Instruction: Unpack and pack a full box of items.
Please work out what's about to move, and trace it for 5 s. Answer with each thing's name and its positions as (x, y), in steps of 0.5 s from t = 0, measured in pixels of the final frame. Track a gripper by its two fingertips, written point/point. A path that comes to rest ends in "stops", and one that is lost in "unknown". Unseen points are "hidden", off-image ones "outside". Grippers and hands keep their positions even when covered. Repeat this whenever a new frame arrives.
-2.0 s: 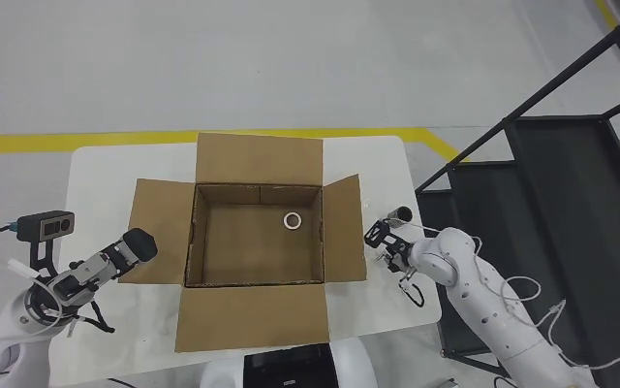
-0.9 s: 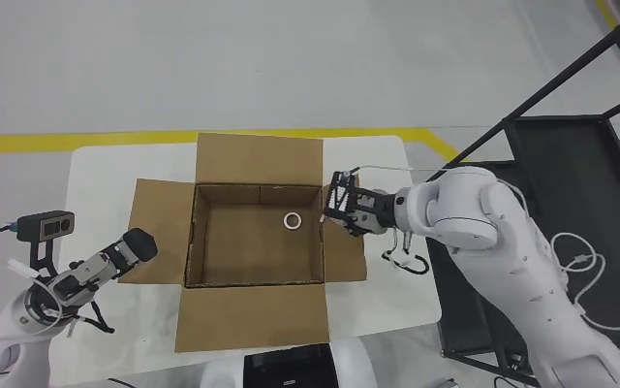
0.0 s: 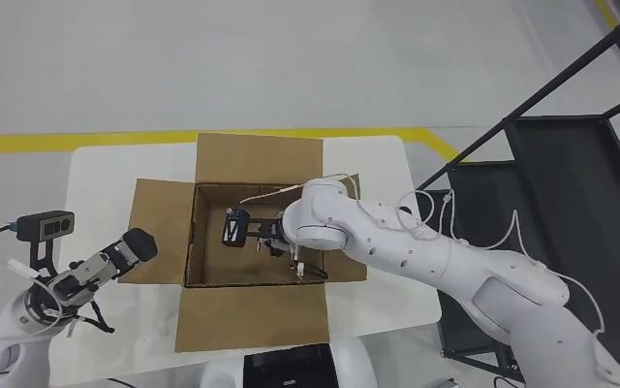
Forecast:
small metal elbow fitting: (261, 242) (238, 218) stops
metal cylinder: hidden hidden (399, 217) (399, 217) (399, 217) (399, 217) (397, 218) (395, 218) (394, 212) (392, 185) (353, 205)
robot's right gripper: (265, 249)/(268, 231) (266, 275)/(271, 206) (361, 228)/(384, 168) (388, 223)/(420, 185) (378, 229)/(409, 202) (378, 223)/(409, 198) (378, 232)/(409, 208) (383, 230)/(406, 215) (385, 221)/(397, 213) (399, 188)/(411, 171) (335, 241)/(339, 212)

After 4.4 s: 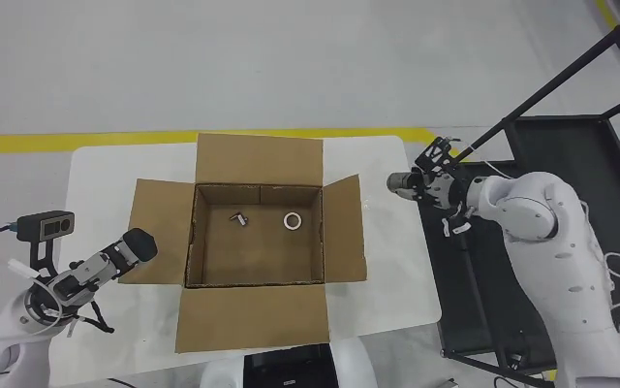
metal cylinder: (400, 181) (361, 201) (321, 220) (290, 236) hidden hidden hidden hidden hidden hidden (286, 252)
robot's left gripper: (154, 236)/(99, 261) (154, 236)/(99, 261) (154, 236)/(99, 261) (154, 236)/(99, 261) (154, 236)/(99, 261) (154, 236)/(99, 261) (154, 236)/(99, 261) (154, 236)/(99, 261) (154, 236)/(99, 261) (154, 236)/(99, 261) (132, 228)/(91, 244)
robot's right gripper: (396, 191)/(409, 178) (351, 232)/(357, 203) (289, 254)/(291, 228) (285, 253)/(286, 227) (277, 253)/(278, 227) (251, 239)/(251, 216) (244, 242)/(244, 221) (246, 242)/(247, 222) (229, 246)/(231, 191) (225, 255)/(227, 184) (282, 237)/(304, 168)

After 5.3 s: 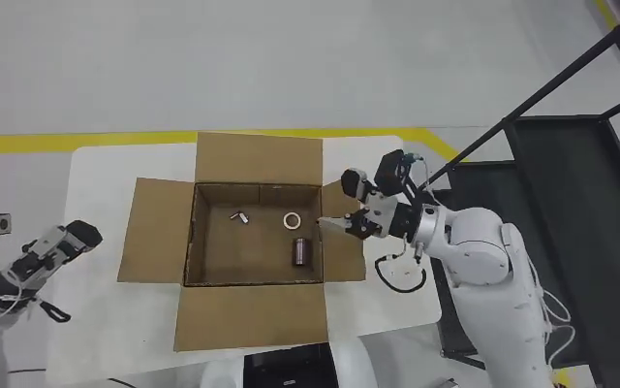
robot's left gripper: (97, 224)/(58, 231) (89, 222)/(52, 228) (110, 226)/(103, 223) (148, 217)/(131, 226) (202, 222)/(183, 251) (166, 215)/(135, 234) (225, 230)/(207, 235) (232, 232)/(216, 239) (177, 214)/(128, 229) (140, 214)/(82, 237) (137, 217)/(78, 242)
robot's right gripper: (317, 227)/(343, 178) (322, 229)/(348, 182) (368, 204)/(383, 183) (350, 231)/(360, 218) (298, 252)/(300, 233) (274, 264)/(283, 245) (269, 265)/(284, 244) (268, 270)/(286, 247) (331, 274)/(335, 262) (318, 320)/(330, 308) (325, 298)/(314, 301)

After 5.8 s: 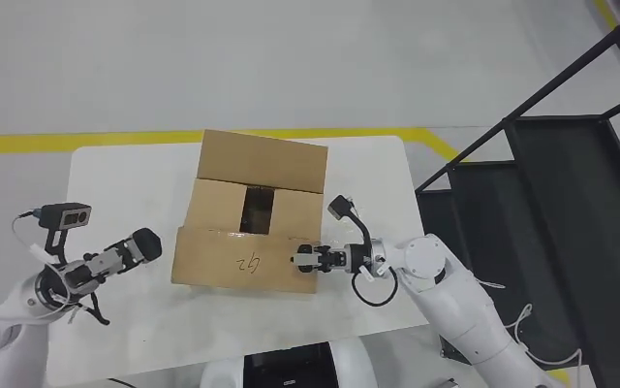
brown cardboard box: (254, 215) (254, 215) (254, 215) (253, 215) (250, 220) (247, 240) stops
robot's left gripper: (162, 238)/(114, 256) (187, 243)/(163, 255) (197, 237)/(182, 252) (195, 239)/(179, 256) (197, 241)/(181, 259) (200, 242)/(185, 261) (200, 238)/(182, 259) (201, 232)/(184, 251) (199, 224)/(190, 240) (195, 225)/(189, 242) (189, 227)/(185, 243)
robot's right gripper: (294, 260)/(297, 259) (293, 255)/(297, 251) (299, 240)/(299, 237) (317, 155)/(337, 161) (300, 162)/(312, 168) (311, 193)/(312, 187) (295, 228)/(301, 224) (292, 231)/(302, 228) (294, 227)/(303, 224) (336, 205)/(322, 200) (350, 219)/(343, 212)

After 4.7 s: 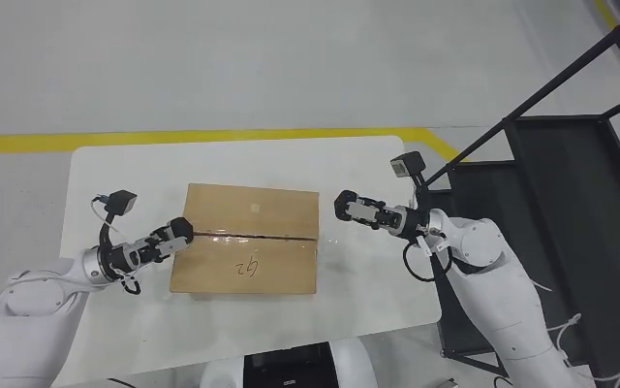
clear plastic film: (355, 223) (355, 223) (355, 223) (355, 223) (355, 223) (355, 223) (353, 223) (360, 220) (368, 216) (379, 217) (379, 213)
robot's right gripper: (350, 209)/(335, 203) (349, 233)/(358, 224) (362, 249)/(380, 210) (364, 241)/(380, 195) (362, 241)/(378, 197) (357, 244)/(364, 200) (359, 232)/(366, 195) (362, 210)/(362, 209) (368, 202)/(368, 201) (370, 190)/(370, 190) (370, 190)/(370, 189)

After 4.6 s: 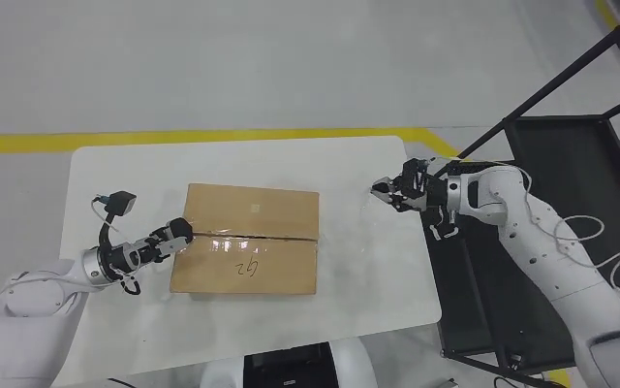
clear plastic film: (380, 217) (379, 212) (326, 213) (305, 216) (289, 204) (281, 197) (271, 195) (268, 203) (257, 209) (243, 213) (234, 213)
robot's right gripper: (370, 192)/(370, 191) (366, 187)/(366, 186) (329, 183)/(329, 182) (301, 182)/(300, 181) (274, 182)/(274, 181) (265, 167)/(265, 166) (256, 164)/(256, 163) (252, 176)/(256, 166) (253, 206)/(274, 135) (237, 180)/(263, 99) (242, 189)/(261, 115)

